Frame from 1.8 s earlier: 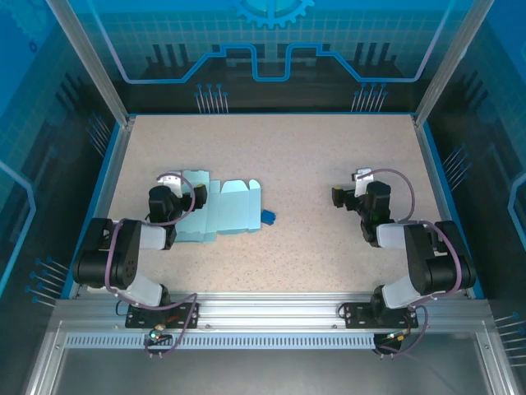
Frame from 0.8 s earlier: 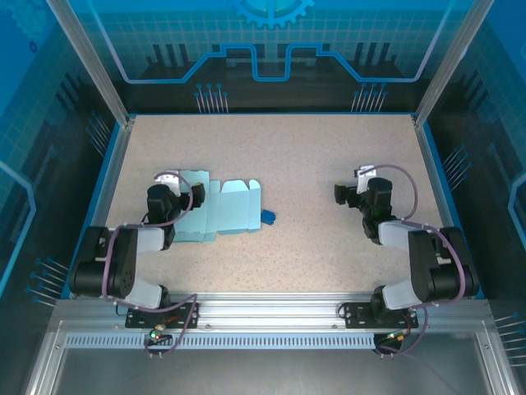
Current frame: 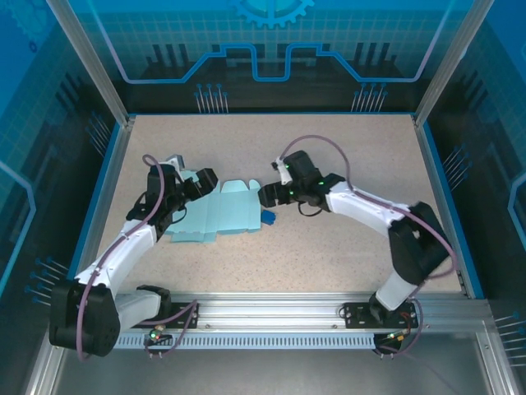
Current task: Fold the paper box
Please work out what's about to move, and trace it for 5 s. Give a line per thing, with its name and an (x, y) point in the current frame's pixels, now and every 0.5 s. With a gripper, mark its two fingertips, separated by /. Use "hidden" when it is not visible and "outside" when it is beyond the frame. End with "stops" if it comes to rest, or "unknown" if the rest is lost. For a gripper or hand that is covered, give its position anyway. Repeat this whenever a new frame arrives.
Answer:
light blue paper box: (212, 207) (212, 207) (210, 207) (209, 207) (269, 156) (286, 140) (292, 126) (288, 121) (287, 125) (273, 136) (278, 160)
robot's left gripper: (190, 186)/(213, 175) (191, 191)/(213, 180) (190, 191)/(212, 180) (187, 178)/(210, 167) (188, 132)/(212, 125) (224, 143)/(244, 139) (236, 137)/(253, 131) (240, 125)/(247, 121) (239, 118)/(240, 118) (235, 124)/(235, 124) (250, 137)/(250, 137)
robot's right gripper: (263, 196)/(283, 190) (248, 201)/(262, 199) (248, 199)/(254, 199) (245, 185)/(245, 185) (302, 141)/(302, 141) (337, 138)/(337, 138) (339, 126)/(339, 126) (338, 123)/(338, 123) (336, 127)/(336, 127) (338, 145)/(352, 145) (313, 145)/(334, 126)

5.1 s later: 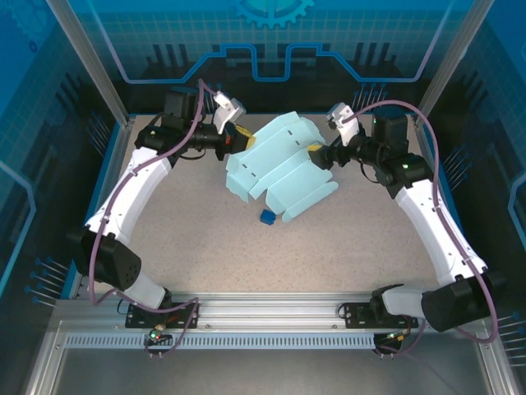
light blue paper box: (280, 165) (283, 168) (286, 169) (289, 162) (284, 153) (278, 151) (277, 152) (277, 165) (289, 187) (291, 193) (297, 197)
robot's left gripper: (254, 139)/(254, 140) (260, 143)/(260, 144) (260, 139)/(262, 145) (218, 125)/(232, 138) (224, 120)/(236, 130) (241, 124)/(244, 128) (241, 128)/(241, 128) (242, 145)/(242, 145) (263, 163)/(264, 164) (266, 166)/(266, 167) (268, 163)/(269, 166)
robot's right gripper: (310, 147)/(330, 125) (311, 148)/(320, 132) (316, 145)/(316, 145) (327, 147)/(327, 147) (327, 140)/(327, 140) (319, 140)/(319, 140) (320, 137)/(320, 136) (319, 152)/(329, 144) (314, 153)/(327, 132) (304, 162)/(306, 153) (313, 163)/(313, 163)

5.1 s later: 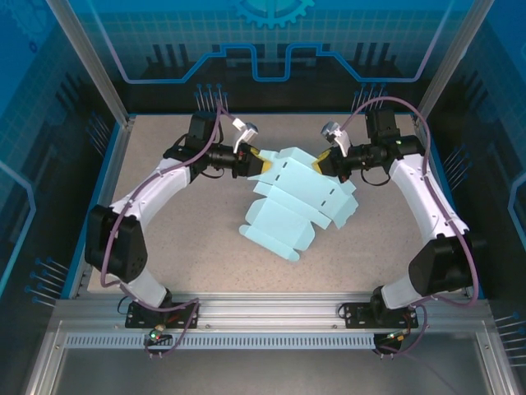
light blue paper box: (298, 198) (300, 197) (300, 196) (300, 195) (301, 195) (298, 200) (295, 203) (293, 206) (299, 209) (311, 214) (322, 218)
robot's left gripper: (269, 162)/(271, 166) (270, 161)/(274, 167) (254, 166)/(264, 175) (257, 158)/(267, 167) (245, 167)/(258, 175) (263, 164)/(270, 171) (272, 166)/(272, 167) (272, 168)/(272, 168) (274, 167)/(276, 168) (263, 171)/(271, 173) (277, 198)/(287, 202)
robot's right gripper: (314, 165)/(314, 165) (314, 166)/(315, 166) (315, 166)/(316, 166) (316, 166)/(316, 166) (316, 166)/(316, 165) (311, 168)/(311, 167) (312, 170)/(312, 169) (308, 172)/(308, 172) (314, 174)/(314, 174) (329, 182)/(329, 182) (347, 192)/(347, 192)

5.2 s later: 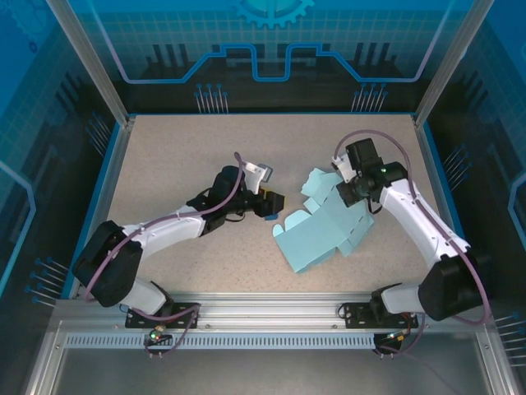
light blue paper box: (326, 220) (319, 217) (312, 214) (306, 211) (302, 211) stops
small dark blue block: (270, 214) (266, 212) (262, 209) (259, 207) (257, 205) (256, 204) (256, 204) (256, 204) (256, 204) (256, 204) hidden
robot's left gripper: (276, 195)/(286, 200) (294, 212)/(301, 218) (309, 218)/(312, 221) (310, 218)/(312, 219) (308, 217)/(311, 218) (293, 207)/(302, 213) (271, 185)/(282, 190) (277, 186)/(289, 192) (276, 187)/(289, 194) (284, 191)/(292, 195) (291, 197)/(299, 203)
robot's right gripper: (349, 190)/(349, 190) (332, 179)/(333, 179) (328, 182)/(329, 181) (320, 187)/(320, 186) (314, 191)/(314, 191) (316, 188)/(317, 188) (320, 181)/(320, 181) stops

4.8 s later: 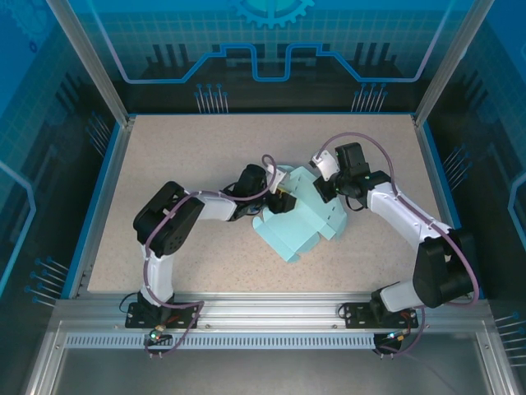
robot's left gripper: (288, 196)/(296, 201) (292, 199)/(300, 205) (294, 200)/(302, 206) (280, 186)/(290, 191) (289, 168)/(298, 173) (299, 177)/(305, 182) (280, 175)/(288, 180) (248, 165)/(259, 169) (251, 164)/(261, 166) (259, 172)/(267, 174) (268, 188)/(276, 191)

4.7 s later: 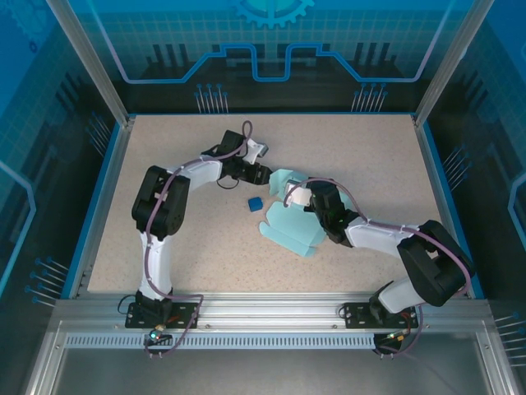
robot's left gripper: (264, 176)/(272, 179) (270, 186)/(278, 190) (276, 187)/(284, 193) (278, 190)/(285, 197) (279, 194)/(286, 201) (280, 197)/(288, 205) (269, 184)/(280, 195) (256, 177)/(266, 181) (273, 189)/(281, 195) (276, 193)/(284, 200) (282, 192)/(290, 200)

